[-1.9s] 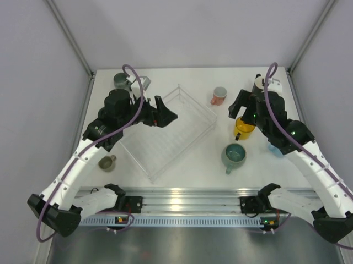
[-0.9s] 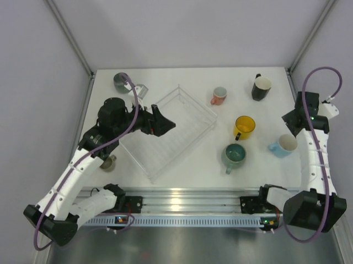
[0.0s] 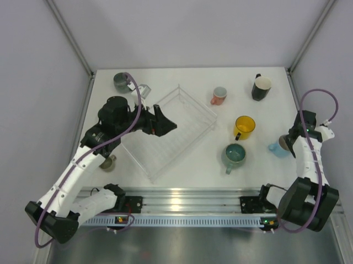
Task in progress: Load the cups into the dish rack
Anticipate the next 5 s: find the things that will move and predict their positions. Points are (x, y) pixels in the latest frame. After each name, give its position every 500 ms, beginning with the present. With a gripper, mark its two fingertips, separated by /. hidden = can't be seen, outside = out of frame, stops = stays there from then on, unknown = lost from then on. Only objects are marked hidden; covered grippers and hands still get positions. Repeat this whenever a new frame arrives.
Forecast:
light blue mug: (282, 146) (283, 140) (284, 117) (247, 96) (208, 102) (197, 101) (192, 101) (193, 105) (187, 101) (179, 99) (176, 100)
robot's left gripper: (163, 121)/(176, 125) (163, 121)/(176, 125) (168, 121)/(179, 124) (176, 118)/(185, 121) (186, 115)/(189, 116) (195, 115)/(196, 117) (199, 118)/(199, 118) (198, 122)/(198, 122) (189, 116)/(190, 117) (172, 114)/(174, 114) (172, 110)/(174, 111)
robot's right gripper: (291, 145)/(296, 154) (290, 149)/(291, 151) (296, 120)/(297, 121) (251, 92)/(252, 92) (209, 97)/(209, 97) (200, 94)/(200, 94) (195, 95)/(195, 95) (195, 103)/(199, 101) (210, 114)/(223, 113) (219, 119)/(235, 117) (222, 122)/(239, 118)

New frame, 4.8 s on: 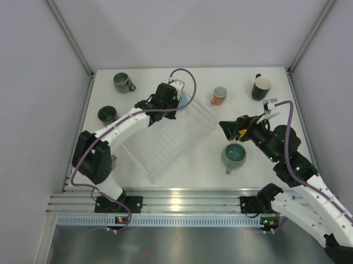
round teal mug: (234, 157) (234, 157) (234, 157) (234, 157) (234, 157) (234, 157) (234, 157) (234, 157) (232, 157) (231, 154) (230, 144)
robot's left gripper: (172, 112)/(175, 113) (168, 111)/(171, 112) (169, 112)/(171, 113) (169, 107)/(175, 109) (167, 102)/(175, 104) (167, 100)/(176, 103) (168, 107)/(177, 110) (170, 111)/(178, 114) (170, 112)/(178, 115) (170, 114)/(179, 117) (176, 116)/(183, 117)
robot's right gripper: (221, 121)/(237, 118) (224, 123)/(241, 119) (225, 123)/(242, 119) (225, 124)/(242, 120) (221, 122)/(239, 122) (245, 104)/(260, 112) (243, 123)/(256, 130) (237, 143)/(248, 147) (237, 150)/(246, 153) (240, 155)/(243, 157) (241, 147)/(241, 148)

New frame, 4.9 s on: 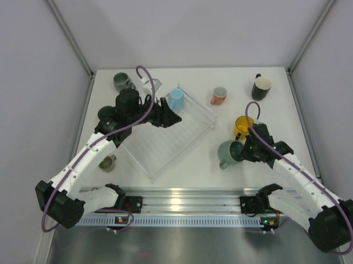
round teal mug: (230, 153) (228, 120) (221, 104) (216, 105) (215, 105) (213, 107) (198, 113) (188, 118) (186, 120) (189, 119) (192, 117)
robot's left gripper: (174, 116)/(181, 119) (186, 117)/(189, 117) (194, 120)/(197, 118) (205, 124)/(208, 122) (212, 125)/(213, 124) (211, 128)/(212, 128) (193, 129)/(196, 129) (175, 130)/(178, 131) (177, 131)/(180, 133) (181, 130)/(185, 131) (184, 128)/(187, 129)
robot's right gripper: (241, 156)/(242, 156) (236, 120)/(236, 120) (225, 101)/(226, 101) (219, 101)/(219, 101) (216, 102)/(217, 102) (216, 107)/(222, 107) (225, 117)/(239, 115) (228, 118)/(243, 116) (229, 120)/(245, 117) (230, 121)/(247, 118) (232, 120)/(249, 118)

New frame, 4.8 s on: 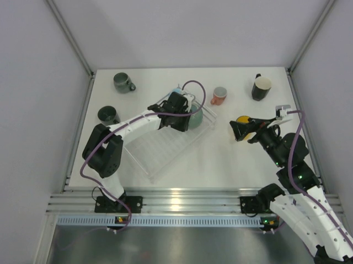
yellow mug with black handle: (244, 128) (244, 128) (244, 128) (244, 128) (244, 128) (243, 128) (241, 129) (238, 120) (232, 112) (227, 106) (221, 107)
robot's left gripper: (184, 128)/(187, 129) (184, 126)/(189, 128) (184, 122)/(191, 125) (178, 115)/(185, 118) (176, 127)/(184, 129) (177, 131)/(184, 133) (179, 129)/(186, 132) (186, 126)/(192, 128) (198, 124)/(202, 126) (204, 121)/(207, 124) (214, 125)/(217, 128)
robot's right gripper: (231, 121)/(248, 118) (232, 119)/(250, 118) (230, 115)/(248, 118) (240, 116)/(256, 122) (250, 124)/(263, 131) (247, 129)/(256, 134) (249, 132)/(250, 132) (248, 119)/(248, 119) (237, 108)/(237, 108) (231, 102)/(231, 102) (222, 103)/(222, 103)

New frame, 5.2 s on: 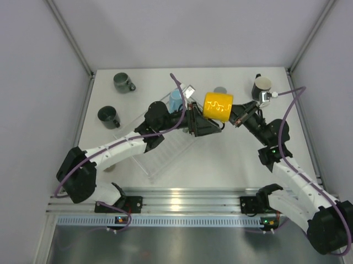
yellow mug with black handle: (218, 108) (221, 107) (221, 109) (207, 108) (178, 107) (165, 110) (158, 112) (159, 112) (161, 112) stops
robot's left gripper: (219, 125)/(221, 129) (223, 123)/(223, 124) (221, 127)/(221, 127) (208, 125)/(209, 126) (176, 122)/(179, 122) (163, 127)/(165, 127) (156, 127)/(159, 127) (157, 130)/(160, 130) (158, 128)/(161, 128) (160, 128)/(162, 128) (161, 127)/(164, 126)
robot's right gripper: (219, 105)/(219, 105) (221, 103)/(221, 103) (222, 108)/(222, 111) (224, 113)/(226, 118) (225, 116)/(230, 121) (226, 115)/(232, 119) (227, 115)/(235, 119) (228, 114)/(237, 118) (229, 115)/(239, 119) stops

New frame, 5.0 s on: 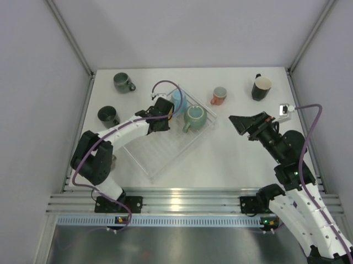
black mug with cream interior: (261, 88) (261, 88) (261, 88) (261, 88) (261, 88) (261, 88) (260, 89) (260, 89) (241, 98) (221, 111) (205, 120)
robot's left gripper: (161, 127)/(164, 127) (158, 124)/(165, 123) (156, 116)/(164, 115) (164, 115)/(172, 115) (166, 115)/(174, 116) (166, 116)/(174, 116) (169, 117)/(176, 118) (174, 121)/(181, 121) (182, 120)/(187, 120) (190, 128)/(193, 125) (193, 135)/(196, 130)
robot's right gripper: (231, 116)/(240, 119) (231, 113)/(242, 118) (246, 88)/(263, 97) (271, 88)/(282, 97) (266, 89)/(271, 99) (265, 87)/(269, 95) (265, 97)/(265, 97) (270, 95)/(270, 95) (245, 92)/(246, 91) (226, 108)/(227, 108) (213, 112)/(214, 112)

